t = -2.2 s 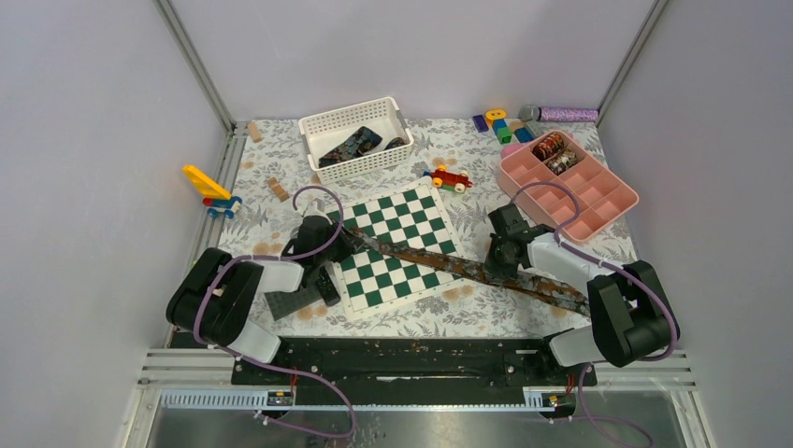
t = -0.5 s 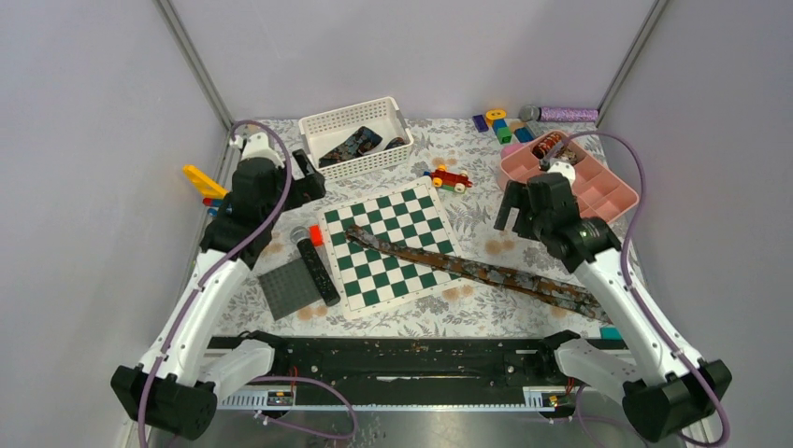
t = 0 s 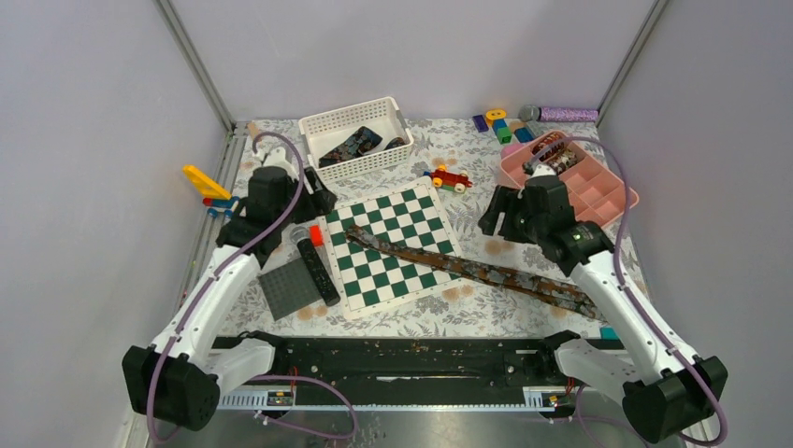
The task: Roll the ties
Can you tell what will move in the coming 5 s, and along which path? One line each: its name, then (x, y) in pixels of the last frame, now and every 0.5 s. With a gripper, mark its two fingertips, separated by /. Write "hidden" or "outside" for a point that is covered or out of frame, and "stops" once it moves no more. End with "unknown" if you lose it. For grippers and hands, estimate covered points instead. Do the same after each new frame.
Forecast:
robot's left gripper: (313, 204)/(334, 197) (318, 206)/(328, 203) (315, 212)/(323, 210) (316, 217)/(322, 215) (315, 219)/(321, 217) (314, 219)/(320, 216) (312, 219)/(319, 216) (308, 221)/(320, 217) (294, 207)/(318, 199) (318, 214)/(339, 202) (333, 219)/(347, 208)
robot's right gripper: (479, 222)/(505, 227) (391, 216)/(397, 219) (341, 215)/(341, 215) (342, 225)/(342, 225) (348, 231)/(348, 231) (349, 232)/(349, 232) (348, 234)/(348, 234) (345, 234)/(345, 234) (337, 174)/(340, 175) (391, 228)/(391, 228) (385, 236)/(385, 236)

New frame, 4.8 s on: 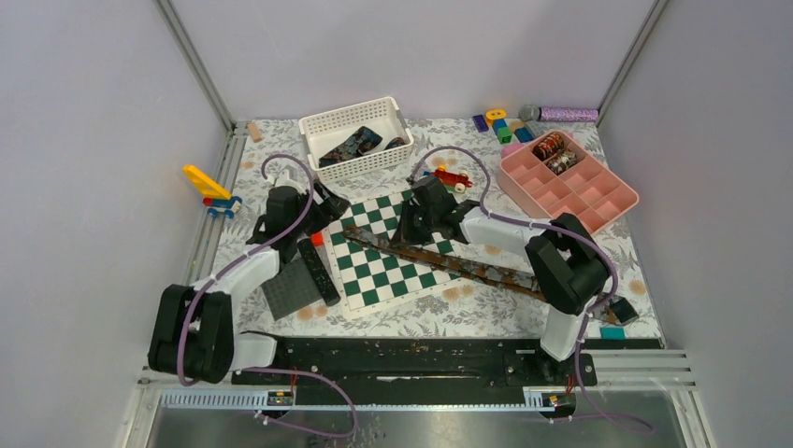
robot's left gripper: (328, 215)/(347, 203) (337, 219)/(341, 216) (338, 227)/(338, 227) (338, 228)/(339, 228) (340, 228)/(340, 228) (340, 228)/(340, 228) (341, 228)/(341, 228) (345, 229)/(345, 229) (346, 225)/(347, 225) (345, 225)/(346, 225) (339, 231)/(339, 231)
robot's right gripper: (392, 242)/(392, 242) (374, 235)/(374, 235) (368, 234)/(368, 234) (369, 241)/(369, 241) (370, 243)/(370, 243) (369, 237)/(369, 237) stops

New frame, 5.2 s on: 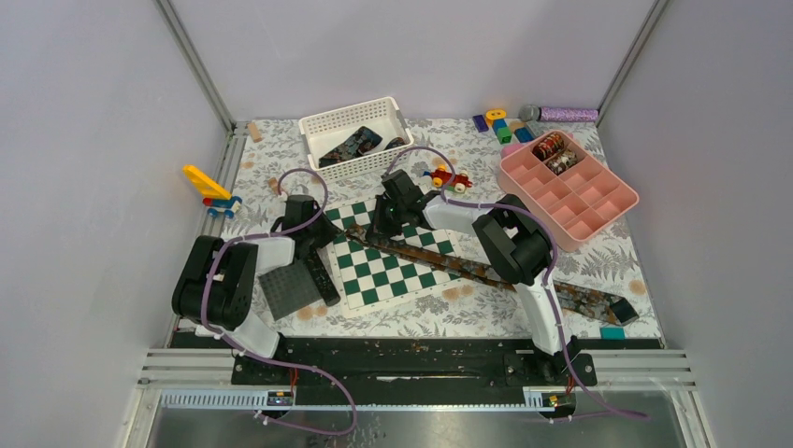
robot's left gripper: (341, 232)/(341, 231) (348, 228)/(348, 228) (358, 227)/(358, 227) (365, 231)/(365, 231) (366, 232)/(366, 232) (365, 232)/(366, 231) (366, 230)/(366, 230) (366, 230)/(366, 230) (367, 231)/(367, 231) (364, 232)/(369, 229) (356, 227)/(367, 221)

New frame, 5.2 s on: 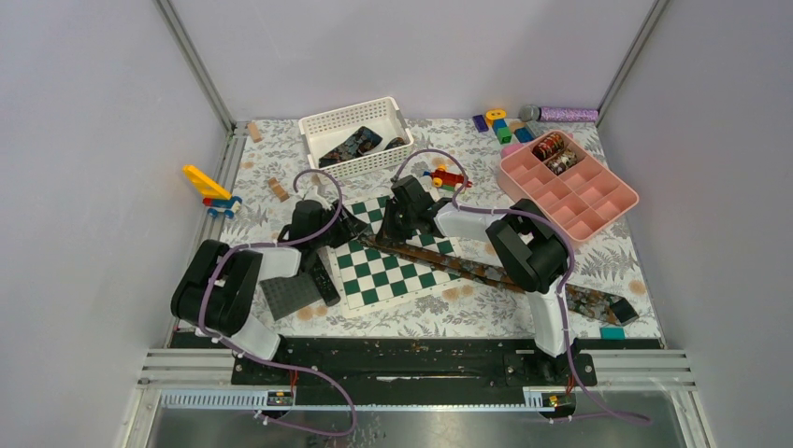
robot's left gripper: (356, 231)/(367, 225) (359, 235)/(368, 230) (359, 236)/(369, 230) (362, 238)/(367, 235) (363, 238)/(364, 237) (365, 235)/(367, 235) (363, 234)/(366, 234) (365, 234)/(368, 234) (367, 234)/(370, 234) (369, 237)/(371, 238) (374, 240)/(377, 241)
robot's right gripper: (377, 239)/(377, 239) (377, 239)/(377, 239) (379, 241)/(379, 241) (379, 241)/(379, 241) (378, 240)/(378, 240) (386, 223)/(386, 223) (425, 221)/(425, 221) (449, 220)/(449, 220) stops

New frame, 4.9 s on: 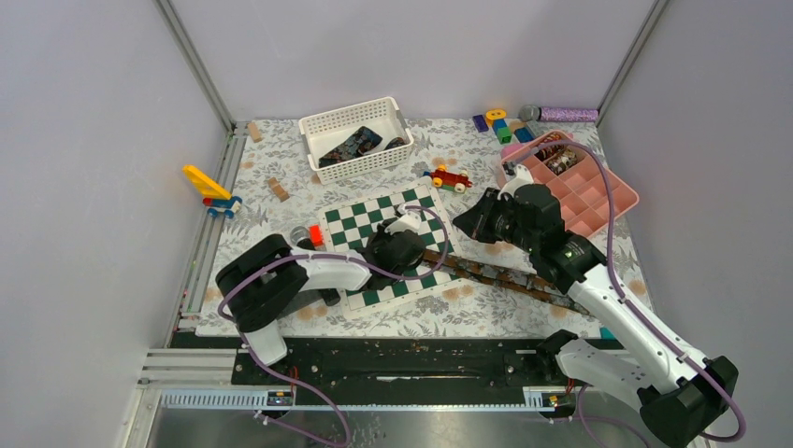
robot's left gripper: (373, 239)/(375, 240) (378, 242)/(380, 244) (381, 244)/(383, 245) (385, 246)/(387, 247) (387, 246)/(392, 250) (387, 246)/(396, 252) (389, 246)/(397, 252) (388, 246)/(397, 251) (387, 244)/(399, 251) (389, 241)/(403, 249) (391, 238)/(406, 246)
robot's right gripper: (454, 219)/(455, 220) (453, 222)/(453, 222) (453, 222)/(453, 222) (453, 224)/(453, 224) (453, 225)/(454, 225) (453, 226)/(454, 226) (453, 226)/(454, 226) (463, 207)/(466, 208) (474, 197)/(479, 198) (481, 196)/(487, 196) (501, 175)/(509, 176)

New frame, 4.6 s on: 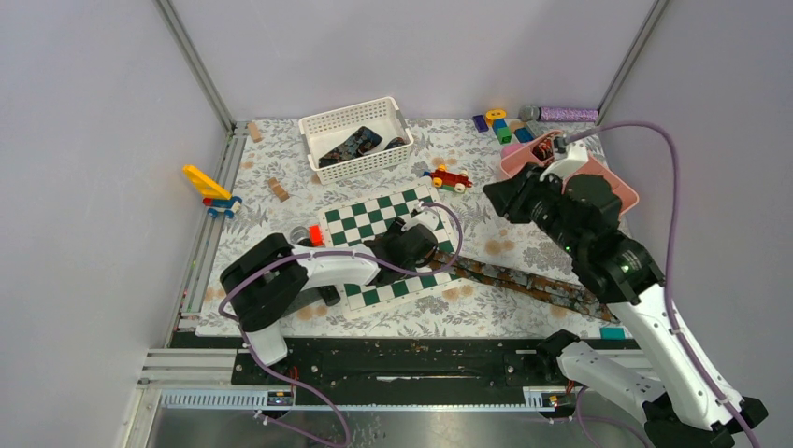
robot's left gripper: (389, 241)/(403, 249) (392, 234)/(407, 242) (355, 211)/(362, 211) (368, 228)/(369, 228) (375, 232)/(376, 232) (379, 235)/(379, 235) (379, 235)/(379, 235) (379, 235)/(380, 235) (374, 231)/(381, 230) (368, 238)/(381, 236) (368, 239)/(382, 237)
robot's right gripper: (485, 185)/(492, 186) (509, 163)/(517, 165) (460, 190)/(465, 191) (386, 230)/(389, 231) (381, 232)/(384, 232) (383, 235)/(386, 236) (386, 246)/(388, 247) stops

